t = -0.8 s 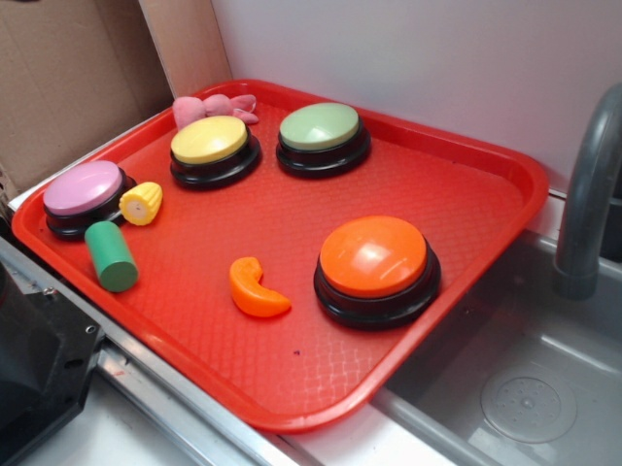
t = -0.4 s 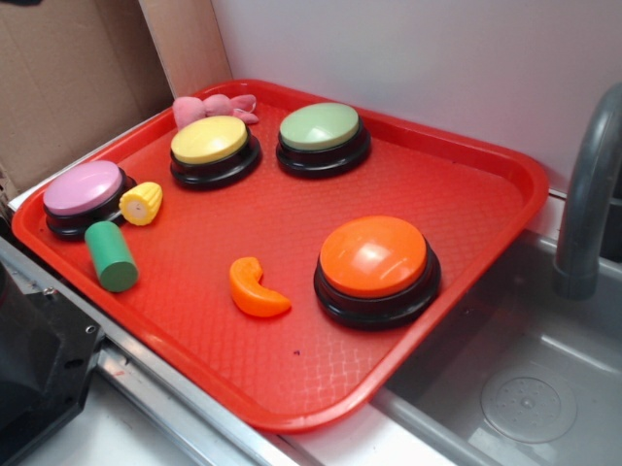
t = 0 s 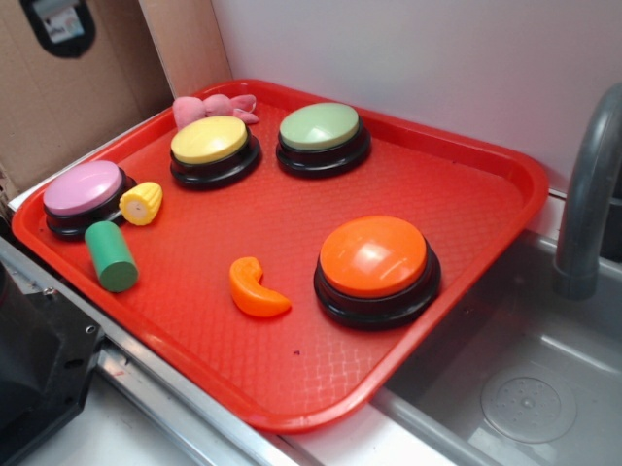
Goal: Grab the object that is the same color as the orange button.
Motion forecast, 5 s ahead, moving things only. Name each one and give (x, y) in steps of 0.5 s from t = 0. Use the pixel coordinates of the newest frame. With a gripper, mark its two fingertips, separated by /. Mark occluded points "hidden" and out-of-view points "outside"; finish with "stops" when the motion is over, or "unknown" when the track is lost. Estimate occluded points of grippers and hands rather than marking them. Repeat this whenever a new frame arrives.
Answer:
orange curved toy slice: (256, 290) (256, 290) (256, 290) (256, 290) (256, 290) (256, 290) (263, 287) (265, 283) (245, 259) (200, 176) (161, 83)
robot's right gripper: (73, 9)/(88, 43) (200, 84)/(163, 137) (257, 169)/(181, 220) (287, 222)/(211, 272) (280, 248)/(219, 307) (287, 266)/(232, 323) (302, 272)/(253, 321) (295, 282)/(264, 312) (271, 262)/(245, 292) (225, 168)/(217, 196) (193, 88)/(210, 101)

